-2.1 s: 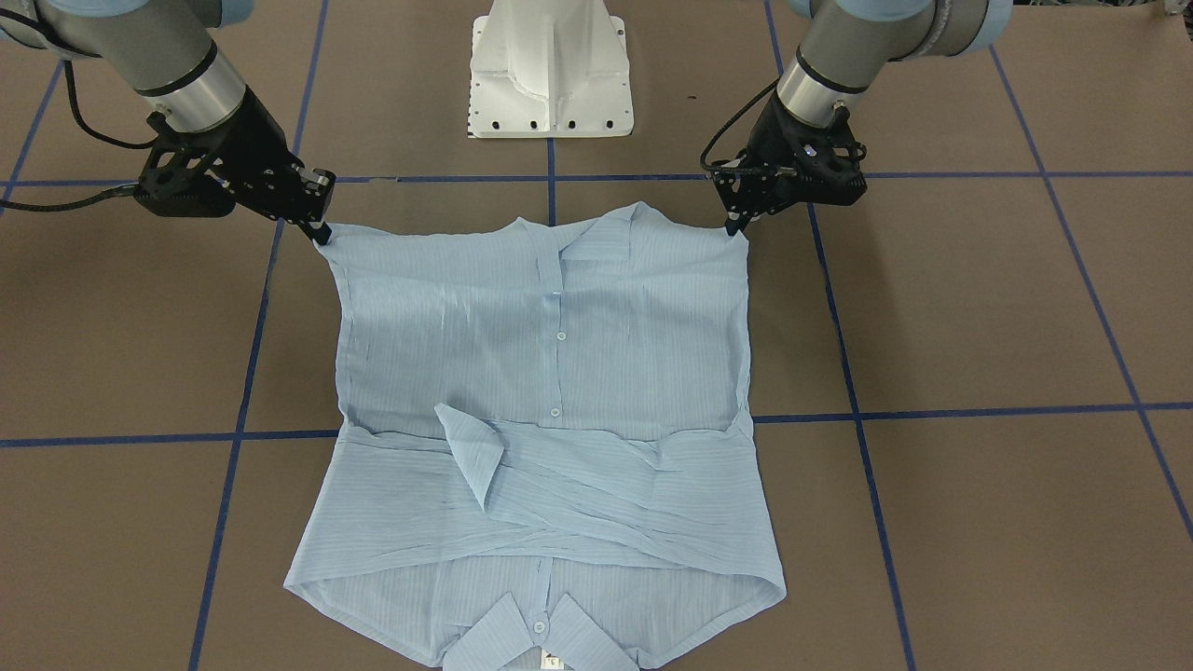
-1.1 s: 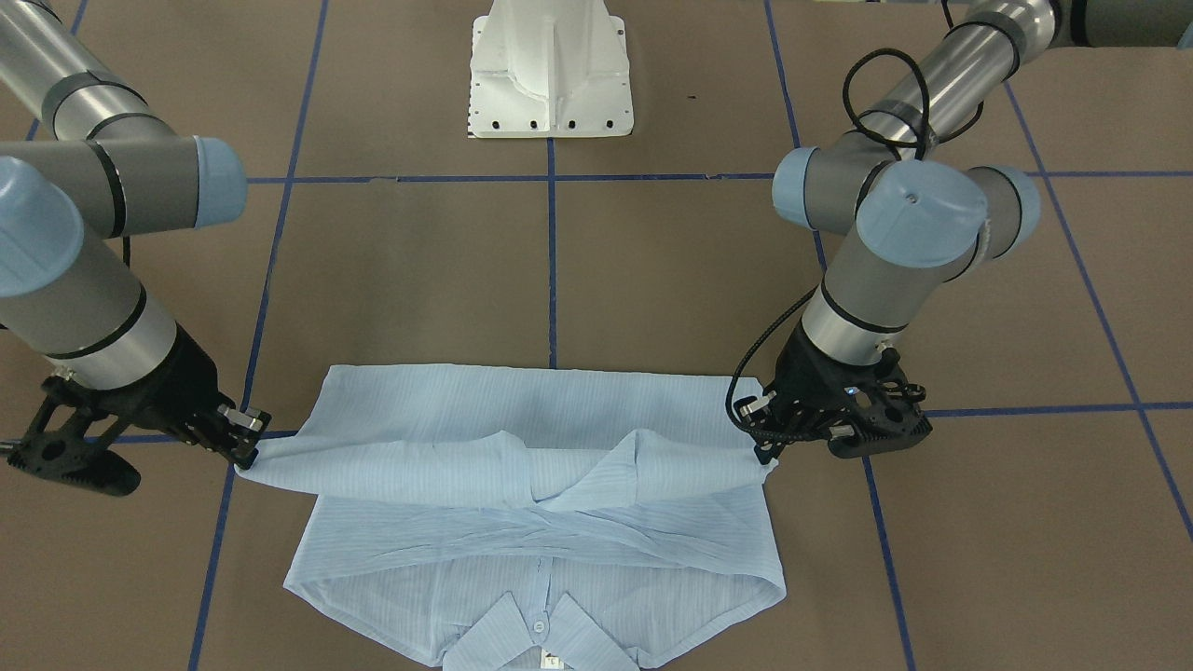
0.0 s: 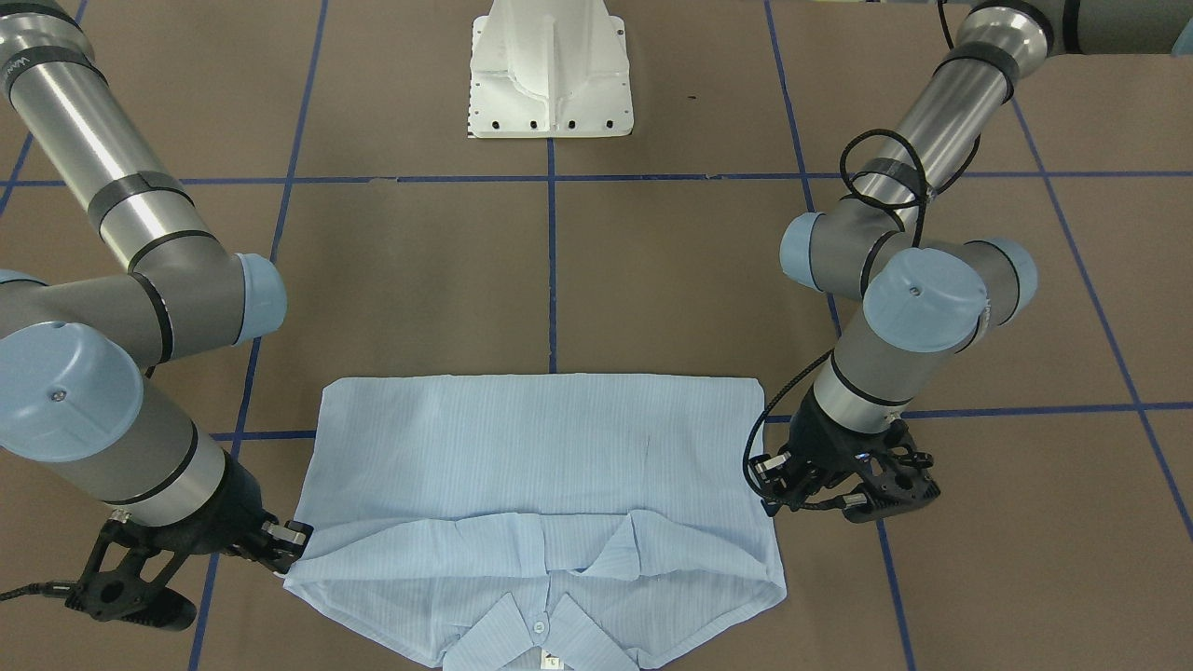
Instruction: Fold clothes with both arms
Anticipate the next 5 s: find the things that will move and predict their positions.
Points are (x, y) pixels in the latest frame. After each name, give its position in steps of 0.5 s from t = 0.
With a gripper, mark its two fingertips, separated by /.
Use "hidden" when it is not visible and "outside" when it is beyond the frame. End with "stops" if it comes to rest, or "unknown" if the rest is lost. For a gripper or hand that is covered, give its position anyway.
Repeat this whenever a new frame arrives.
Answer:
light blue shirt: (539, 514) (539, 514) (539, 514) (539, 514) (539, 514) (524, 488) (481, 411) (438, 334) (421, 304) stops
robot's left gripper: (780, 508)/(773, 510) (812, 497)/(749, 509) (813, 494)/(746, 506) (813, 493)/(746, 504) (819, 490)/(753, 501) (823, 489)/(757, 500) (830, 477)/(765, 487) (827, 470)/(762, 479) (743, 420)/(681, 427) (651, 342)/(594, 351) (636, 327)/(586, 336)
robot's right gripper: (286, 566)/(284, 565) (315, 555)/(264, 549) (358, 433)/(291, 431) (375, 397)/(314, 396) (365, 396)/(339, 396) (335, 378)/(334, 378) (322, 193)/(322, 193) (397, 92)/(386, 94) (432, 129)/(378, 141) (408, 177)/(348, 187) (405, 188)/(345, 197)

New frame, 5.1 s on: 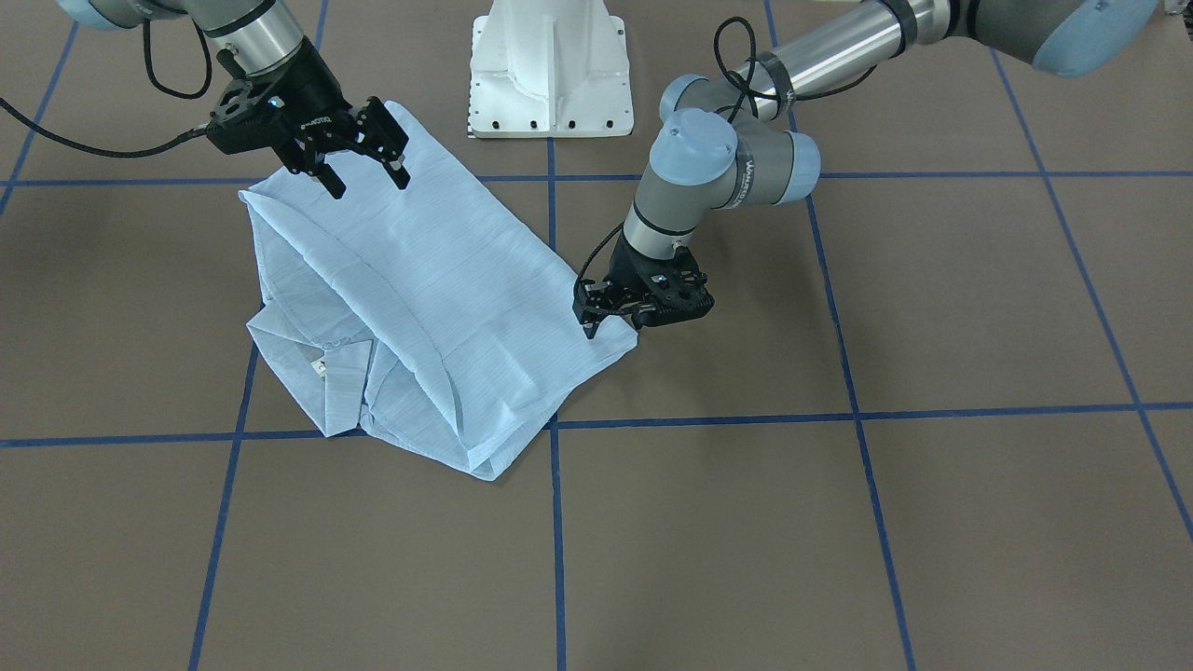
light blue shirt: (421, 304) (452, 325) (483, 347) (514, 369) (521, 384) (528, 399) stops
robot's left gripper: (634, 327)/(586, 336) (608, 330)/(599, 332) (631, 358)/(631, 358) (677, 481)/(677, 481) (656, 552)/(656, 552) (687, 566)/(661, 570) (779, 526)/(711, 531) (799, 474)/(729, 474) (797, 469)/(728, 468) (794, 467)/(725, 467) (780, 461)/(713, 462)
robot's right gripper: (405, 188)/(345, 197) (402, 189)/(343, 198) (400, 190)/(341, 200) (399, 193)/(339, 202) (398, 197)/(338, 206) (418, 222)/(359, 228) (457, 247)/(391, 252) (492, 254)/(430, 265) (489, 244)/(430, 256) (472, 250)/(413, 261) (440, 261)/(378, 271)

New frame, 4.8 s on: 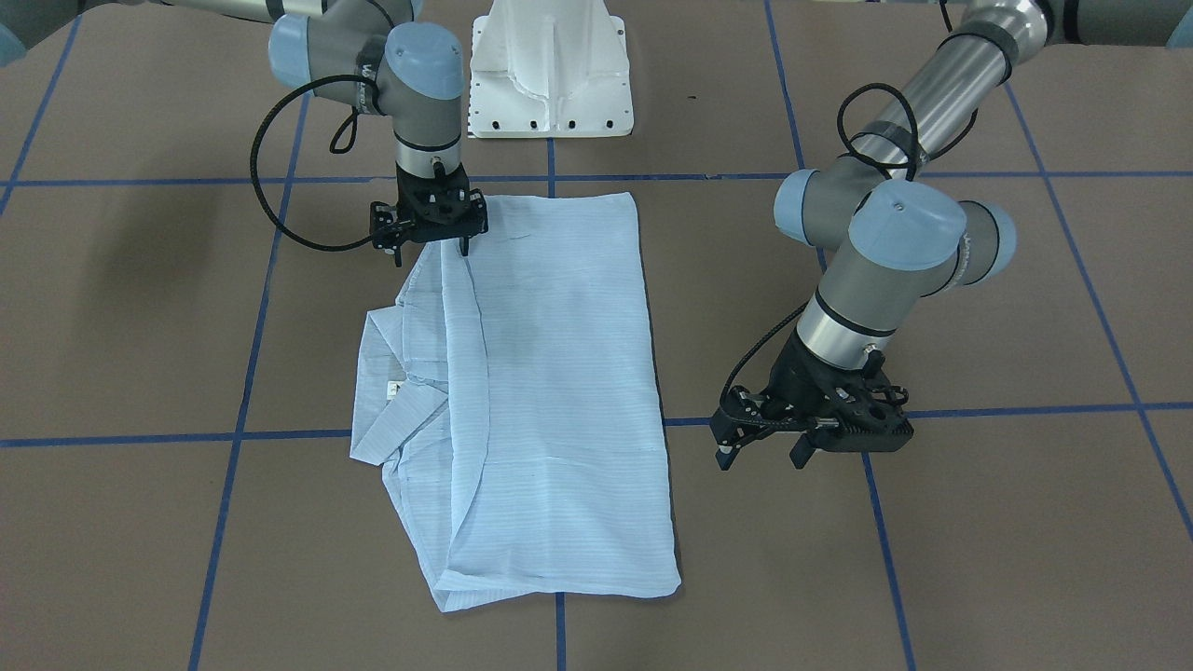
robot's left gripper: (790, 466)/(722, 466) (766, 455)/(699, 455) (744, 425)/(677, 422) (685, 284)/(626, 283) (644, 209)/(594, 218) (636, 200)/(594, 211) (634, 203)/(598, 213) (619, 207)/(608, 209) (611, 206)/(608, 206) (602, 198)/(601, 198) (602, 198)/(601, 199)
robot's right gripper: (461, 255)/(401, 265) (398, 274)/(334, 283) (393, 266)/(324, 279) (411, 230)/(341, 241) (430, 209)/(361, 214) (435, 202)/(366, 208) (435, 202)/(366, 208) (432, 202)/(363, 208) (434, 201)/(366, 206) (474, 183)/(413, 173) (472, 210)/(425, 182)

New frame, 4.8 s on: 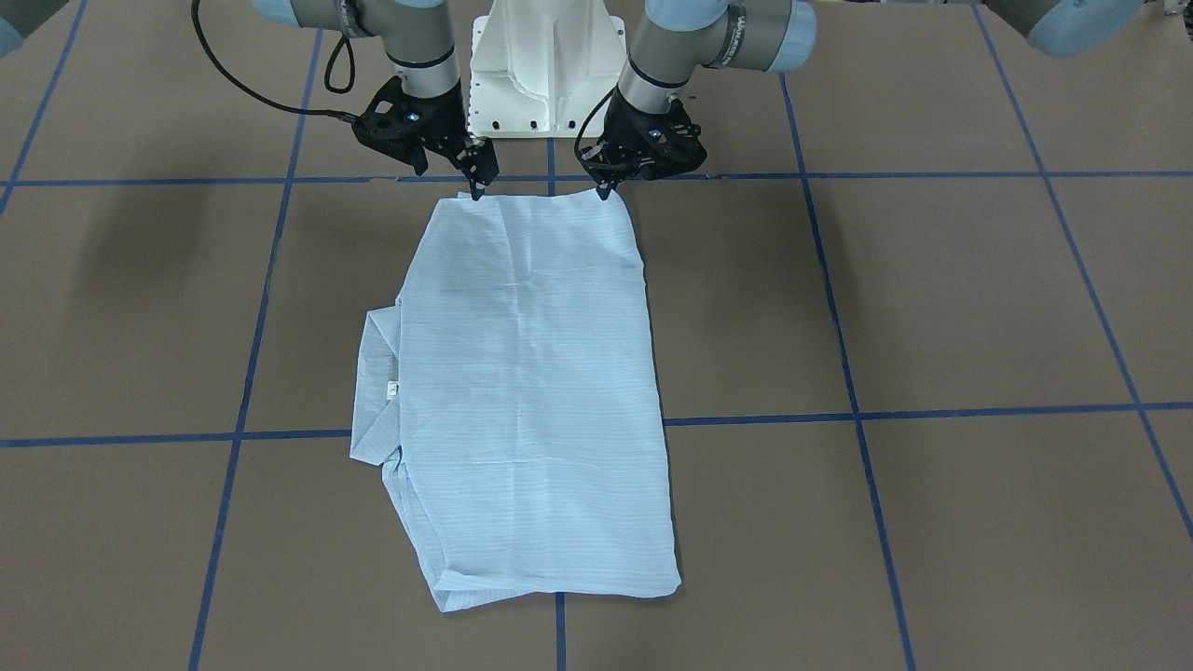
robot's right gripper: (477, 197)/(425, 175) (471, 220)/(429, 188) (482, 222)/(440, 190) (485, 216)/(444, 186) (485, 215)/(449, 189) (492, 216)/(462, 196) (492, 217)/(463, 197) (489, 220)/(460, 201) (478, 218)/(471, 213) stops

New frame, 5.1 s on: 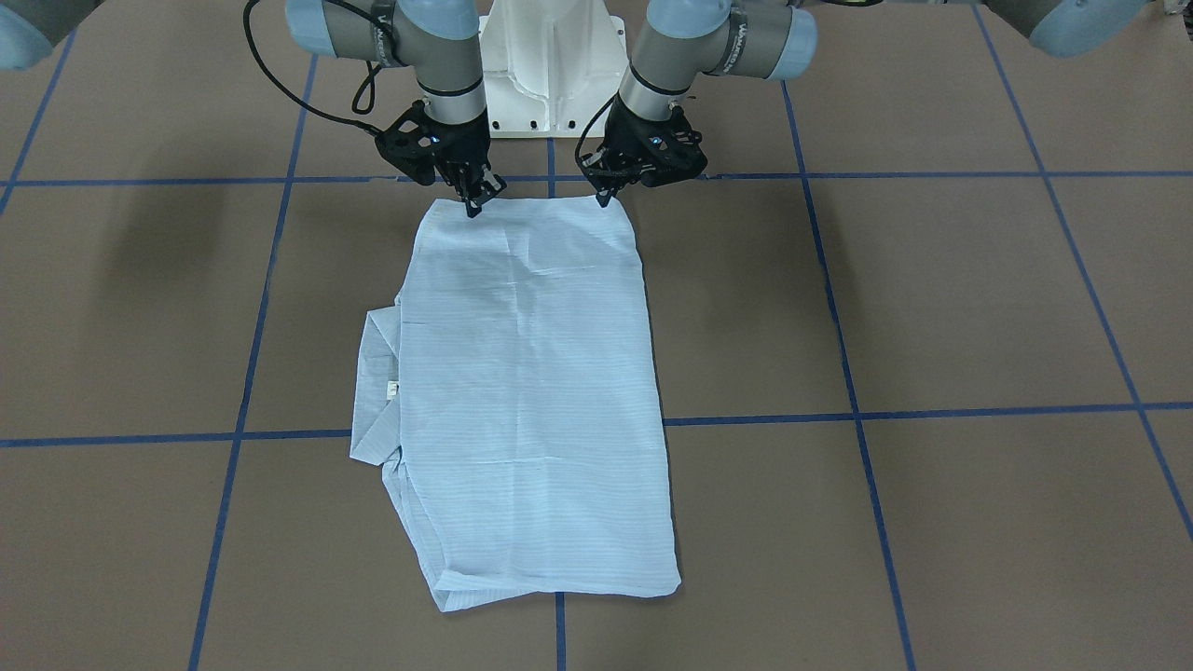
light blue shirt: (526, 399) (525, 393) (524, 384) (525, 337) (525, 290) (526, 272) (528, 308) (529, 331) stops
robot's left gripper: (601, 205)/(601, 205) (598, 192)/(598, 192) (600, 161)/(599, 161) (600, 89)/(600, 89) (601, 52)/(600, 52) (611, 108)/(610, 108) (621, 218)/(621, 218) (636, 307)/(636, 307) (628, 354)/(628, 355) (629, 363)/(626, 364) (673, 371)/(634, 392)
robot's right gripper: (474, 215)/(473, 215) (474, 213)/(473, 213) (474, 182)/(473, 182) (482, 94)/(481, 93) (478, 63)/(478, 62) (466, 132)/(465, 132) (460, 233)/(459, 232) (468, 341)/(467, 340) (479, 393)/(478, 393) (488, 404)/(470, 399) (501, 419)/(440, 406)

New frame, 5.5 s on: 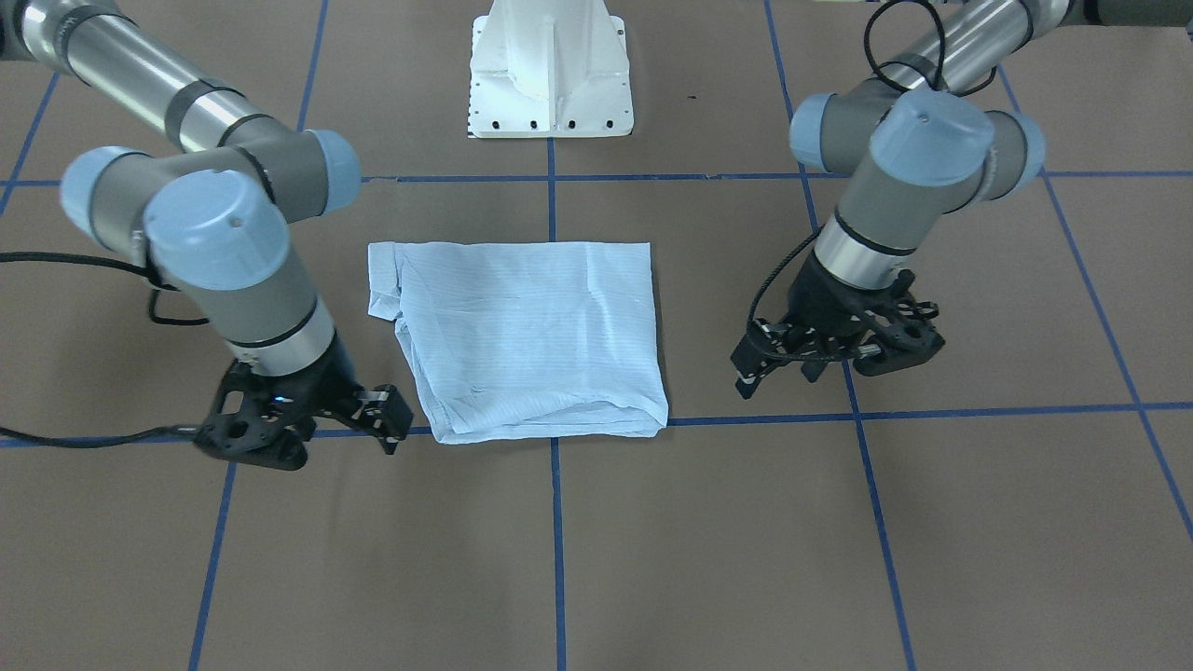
robot's left gripper: (795, 380)/(735, 395) (1033, 363)/(959, 358) outside/(1161, 292) outside/(1185, 278) outside/(1189, 251) outside outside outside outside stops
robot's right gripper: (398, 447)/(322, 435) (120, 453)/(22, 462) outside outside outside outside outside outside stops

